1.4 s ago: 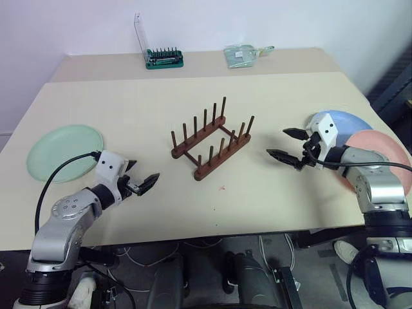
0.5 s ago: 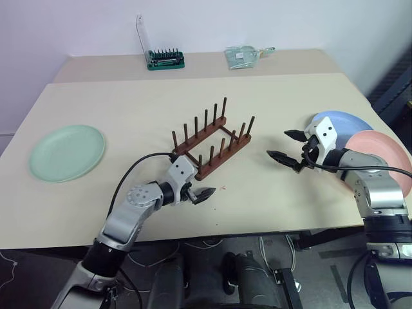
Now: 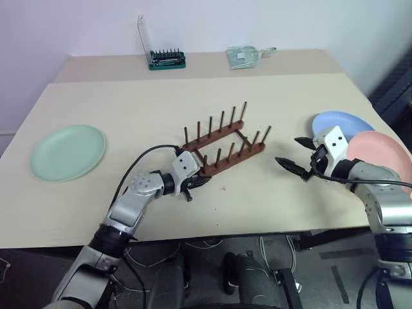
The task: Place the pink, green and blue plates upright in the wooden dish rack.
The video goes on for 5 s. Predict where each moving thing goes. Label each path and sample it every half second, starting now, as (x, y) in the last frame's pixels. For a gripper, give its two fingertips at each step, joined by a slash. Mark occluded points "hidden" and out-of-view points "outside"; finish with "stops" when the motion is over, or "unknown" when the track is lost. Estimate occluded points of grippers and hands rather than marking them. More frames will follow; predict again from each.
wooden dish rack: (225, 142) (229, 141) (234, 139) (234, 134) (229, 124) (235, 123) stops
pink plate: (376, 164) (376, 164) (376, 164) (376, 164) (376, 164) (376, 164) (376, 164) (317, 98) (268, 53) (266, 75) (270, 94)
left gripper: (200, 166)/(212, 178) (206, 165)/(216, 175) (213, 164)/(220, 173) (214, 159)/(219, 165) (205, 148)/(210, 153) (243, 183)/(245, 190) (251, 190)/(253, 196) (242, 181)/(244, 187) (232, 173)/(235, 179) (226, 171)/(229, 177) (222, 165)/(225, 171)
right gripper: (294, 138)/(274, 158) (284, 143)/(267, 158) (274, 148)/(260, 159) (263, 149)/(254, 156) (263, 142)/(256, 147) (333, 147)/(309, 160) (348, 169)/(341, 174) (311, 104)/(301, 109) (280, 55)/(268, 59) (281, 68)/(270, 70) (308, 55)/(294, 56)

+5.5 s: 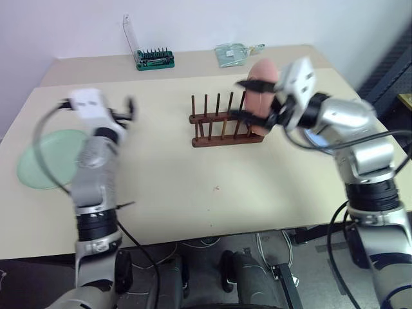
green plate: (65, 154) (65, 154) (90, 133) (169, 53) (193, 59) (203, 57) (224, 58) (236, 73) (239, 95) (239, 99) (239, 99)
left gripper: (97, 106)/(113, 111) (66, 152)/(73, 157) (58, 147)/(61, 153) (129, 58)/(133, 66) (153, 59)/(156, 66) (85, 26)/(102, 9) (158, 111)/(170, 115) (192, 152)/(202, 164) (198, 156)/(208, 169) (199, 156)/(209, 169) (205, 158)/(214, 173)
right gripper: (236, 82)/(227, 113) (220, 98)/(213, 125) (214, 107)/(208, 133) (201, 83)/(194, 122) (196, 93)/(200, 109) (202, 97)/(205, 105) (227, 69)/(222, 72) (239, 63)/(231, 64) (241, 64)/(230, 66) (288, 26)/(265, 45) (333, 135)/(315, 149)

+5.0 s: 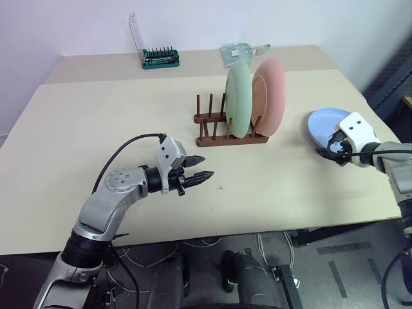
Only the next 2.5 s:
blue plate: (342, 135) (346, 132) (332, 47) (222, 45) (201, 79) (205, 101)
left gripper: (205, 158)/(214, 173) (204, 161)/(213, 174) (202, 161)/(211, 174) (184, 159)/(194, 171) (180, 159)/(190, 170) (180, 158)/(191, 169)
right gripper: (333, 135)/(315, 149) (329, 133)/(321, 141) (307, 27)/(297, 28) (221, 21)/(211, 23) (205, 40)/(194, 42) (206, 43)/(195, 46)

